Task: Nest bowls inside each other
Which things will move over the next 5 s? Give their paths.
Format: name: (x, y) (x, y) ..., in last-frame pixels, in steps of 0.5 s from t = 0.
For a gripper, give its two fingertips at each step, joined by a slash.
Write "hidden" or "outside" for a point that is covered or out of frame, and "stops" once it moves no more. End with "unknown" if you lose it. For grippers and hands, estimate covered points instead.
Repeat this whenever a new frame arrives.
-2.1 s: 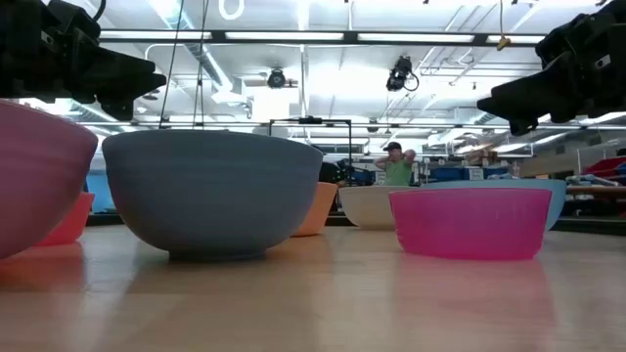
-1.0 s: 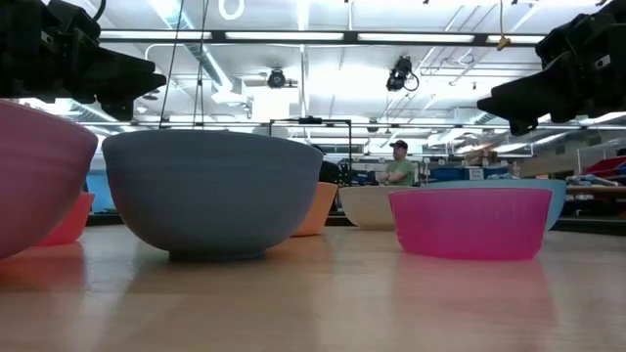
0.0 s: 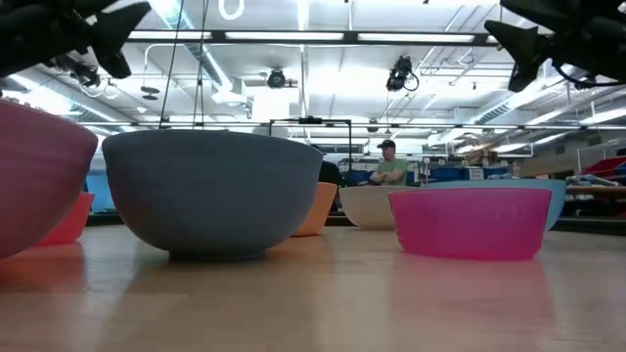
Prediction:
light blue bowl: (493, 205) (493, 205) (493, 205) (493, 205) (493, 205) (493, 205) (493, 205) (493, 205) (493, 205) (493, 205) (481, 192)
robot's left gripper: (146, 0)/outside outside (150, 11)/outside (163, 36)/(157, 16) (166, 104)/(167, 102) (171, 149)/(167, 154) (171, 163)/(166, 171) (183, 148)/(178, 154) (216, 90)/(215, 94) (225, 65)/(228, 65) (226, 63)/(229, 62)
robot's right gripper: outside/(487, 20) outside/(487, 19) (484, 29)/(476, 45) (463, 60)/(461, 73) (451, 85)/(460, 89) (463, 61)/(471, 63) (498, 56)/(508, 60) (550, 131)/(567, 127) (543, 170)/(561, 168) (526, 195)/(545, 194) (531, 216)/(539, 216)

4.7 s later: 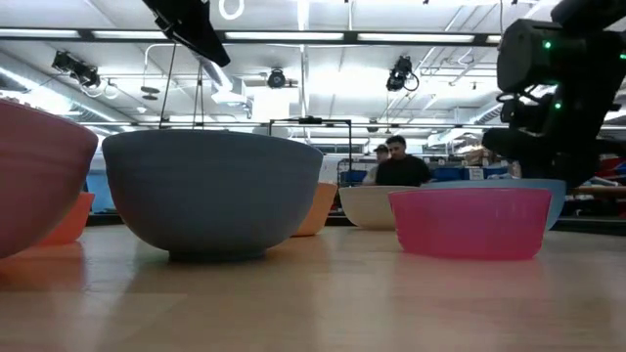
light blue bowl: (493, 205) (472, 183) (404, 115) (283, 48) (217, 92) (198, 142) hidden hidden hidden hidden hidden
robot's left gripper: (226, 63)/(229, 63) (221, 58)/(225, 56) (194, 15)/(197, 6) outside outside outside outside stops
robot's right gripper: (525, 207)/(545, 207) (526, 209)/(527, 209) (418, 107)/(418, 107) (301, 55)/(301, 55) (239, 106)/(239, 106) (229, 164)/(229, 164) (235, 167)/(237, 169) (234, 172)/(246, 180) (242, 172)/(255, 180) (241, 127)/(253, 134) (237, 162)/(249, 168)

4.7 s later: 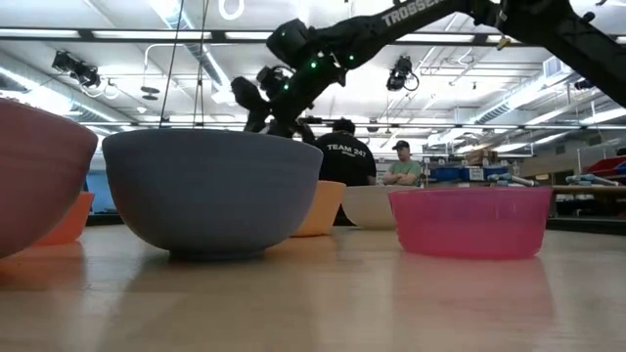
light orange bowl: (276, 208) (279, 208) (282, 208) (309, 207) stops
robot's left gripper: outside outside outside outside (174, 9)/outside (162, 96)/(165, 90) (145, 140)/(150, 139) (159, 146)/(161, 148) (158, 152)/(162, 153) (157, 164)/(162, 163) (199, 66)/(202, 54)
robot's right gripper: (239, 142)/(251, 148) (238, 175)/(251, 181) (242, 186)/(244, 187) (244, 180)/(253, 185) (266, 131)/(277, 137) (305, 17)/(315, 22) outside outside outside outside (371, 10)/(382, 14)

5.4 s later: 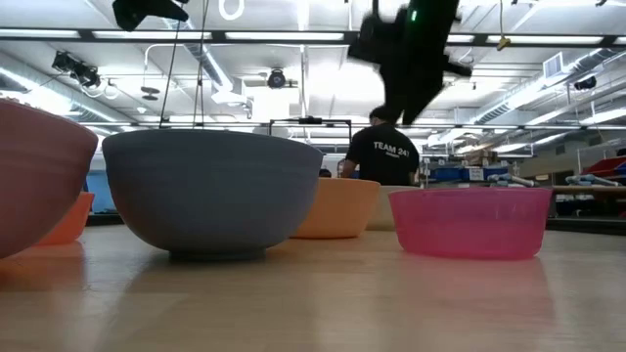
light orange bowl: (309, 207) (309, 207) (309, 207) (315, 207) (291, 192) (245, 168) (208, 148) hidden hidden hidden hidden
robot's left gripper: (188, 17)/(189, 1) (182, 34)/(183, 19) (182, 34)/(183, 20) (183, 34)/(185, 20) (183, 34)/(185, 21) (185, 36)/(187, 23) (185, 37)/(187, 23) (184, 38)/(187, 25) (181, 42)/(183, 29) (181, 41)/(183, 28) (179, 37)/(181, 22)
robot's right gripper: (389, 132)/(401, 133) (365, 169)/(382, 174) (362, 186)/(379, 192) (368, 201)/(372, 202) (328, 126)/(328, 126) (261, 108)/(261, 108) (243, 157)/(245, 158) (254, 148)/(269, 158) (292, 131)/(307, 143) (285, 132)/(306, 151) (282, 194)/(306, 205)

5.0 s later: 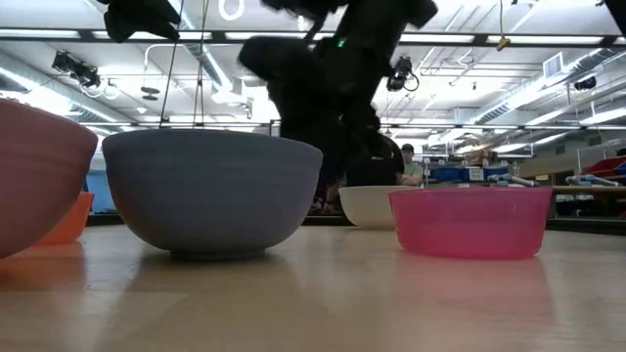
grey-blue bowl: (212, 193) (207, 146) (202, 99) (221, 106) (202, 149) (209, 168) (213, 180) stops
pale pink bowl: (29, 178) (29, 178) (29, 178) (29, 178) (29, 178) (29, 178) (29, 178) (29, 178) (29, 177) (29, 176) (16, 150)
robot's left gripper: (179, 37)/(181, 22) (179, 37)/(180, 22) (180, 37)/(181, 23) (189, 24)/(191, 8) (190, 22)/(192, 5) (178, 28)/(178, 8) (152, 38)/(151, 15) (33, 68)/(16, 31) outside outside outside
robot's right gripper: (282, 194)/(306, 205) (295, 207)/(297, 207) (240, 124)/(240, 124) (244, 122)/(244, 122) (226, 160)/(232, 165) (236, 162)/(251, 172) (264, 150)/(278, 157) (311, 76)/(323, 78) (375, 16)/(387, 21) (377, 9)/(390, 16) (377, 9)/(390, 16)

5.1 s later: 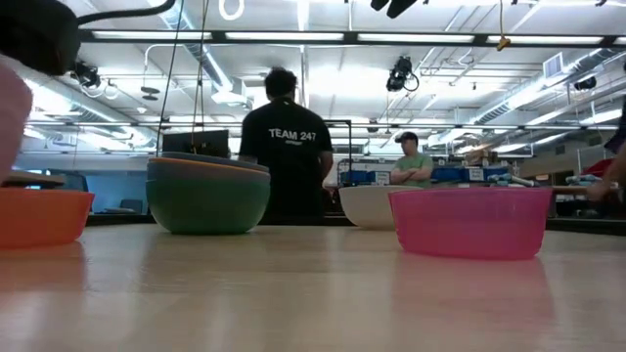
pale pink bowl: (2, 125) (105, 72) (202, 80) (204, 109) (207, 137) (211, 158) (216, 162) stops
robot's left gripper: outside (149, 74)/(149, 74) (200, 59)/(200, 60) (216, 83)/(216, 83) (210, 126)/(210, 126) (213, 144)/(215, 143) (212, 129)/(214, 127) (247, 132)/(250, 131) (238, 154)/(240, 154) (234, 41)/(235, 32) outside
robot's right gripper: (377, 10)/(390, 16) (375, 9)/(388, 15) (374, 9)/(387, 15) (374, 9)/(387, 15) (374, 8)/(387, 15) (374, 9)/(387, 15) (375, 11)/(388, 17) (375, 12)/(388, 18) (375, 13)/(388, 19) (460, 65)/(473, 67) outside

